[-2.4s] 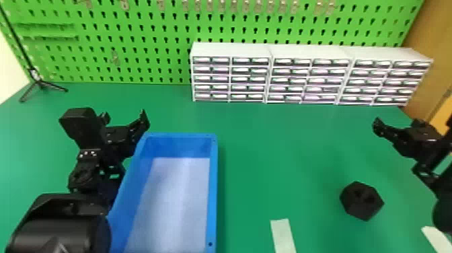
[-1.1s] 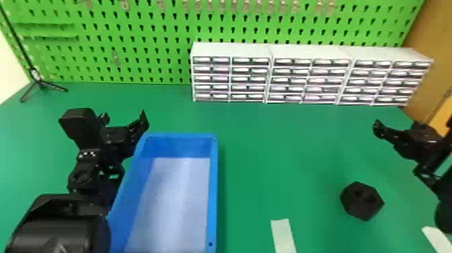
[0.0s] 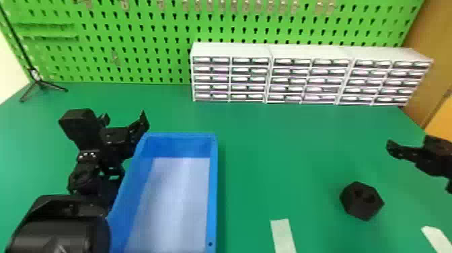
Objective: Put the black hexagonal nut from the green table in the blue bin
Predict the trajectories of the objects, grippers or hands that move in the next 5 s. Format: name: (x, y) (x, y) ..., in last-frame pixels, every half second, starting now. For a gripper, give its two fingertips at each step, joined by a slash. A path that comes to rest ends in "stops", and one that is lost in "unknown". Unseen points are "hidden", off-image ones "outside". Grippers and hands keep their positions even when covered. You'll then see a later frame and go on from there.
robot's right gripper: (387, 141)/(422, 137) (392, 155)/(425, 146) (414, 177)/(444, 164) (417, 198)/(441, 181) (411, 209)/(431, 188) (403, 213)/(421, 191) (402, 213)/(421, 192) (400, 214)/(418, 192) (396, 213)/(413, 191) (378, 211)/(394, 187) (359, 211)/(372, 185)

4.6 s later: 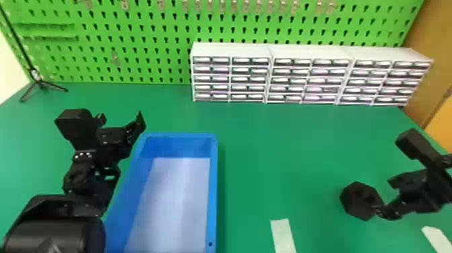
black hexagonal nut: (362, 201) (362, 201) (362, 201) (362, 201) (361, 201) (360, 201) (359, 202) (356, 192) (338, 181) (306, 165) (271, 158)
robot's right gripper: (373, 210)/(388, 186) (356, 213)/(369, 186) (346, 223)/(357, 194) (347, 228)/(357, 200) (347, 231)/(357, 203) (345, 223)/(350, 211) (347, 218)/(349, 212) (345, 205)/(347, 200) (327, 194)/(329, 189) (295, 178)/(297, 174) (262, 164)/(264, 159)

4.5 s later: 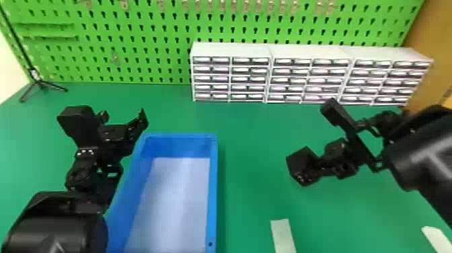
black hexagonal nut: (306, 165) (271, 158) (237, 151) (210, 151) (188, 156) (171, 160) (172, 159) (153, 205) (141, 232) stops
robot's right gripper: (295, 178)/(297, 174) (262, 164)/(264, 159) (225, 161)/(227, 156) (195, 162)/(197, 156) (172, 170)/(174, 164) (161, 179)/(163, 172) (163, 178)/(165, 171) (166, 183)/(171, 161) (174, 184)/(180, 150) (180, 175)/(187, 143) (198, 149)/(210, 122)

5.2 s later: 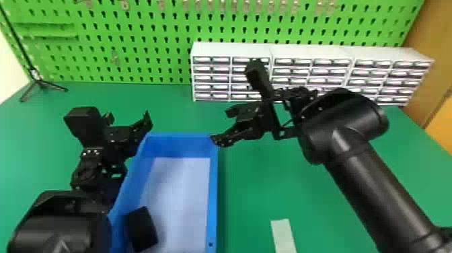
robot's left gripper: (112, 113)/(145, 111) (109, 114)/(143, 112) (108, 114)/(142, 112) (108, 113)/(142, 111) (109, 113)/(143, 111) (109, 109)/(143, 107) (104, 107)/(140, 105) (103, 109)/(139, 109) (106, 108)/(141, 109) (108, 109)/(143, 110) (110, 109)/(145, 110)
robot's right gripper: (209, 139)/(223, 115) (234, 120)/(255, 105) (251, 107)/(279, 98) (264, 107)/(296, 102) (277, 112)/(311, 109) (286, 118)/(322, 117) (292, 122)/(328, 121) (297, 122)/(333, 121) (299, 123)/(336, 122) stops

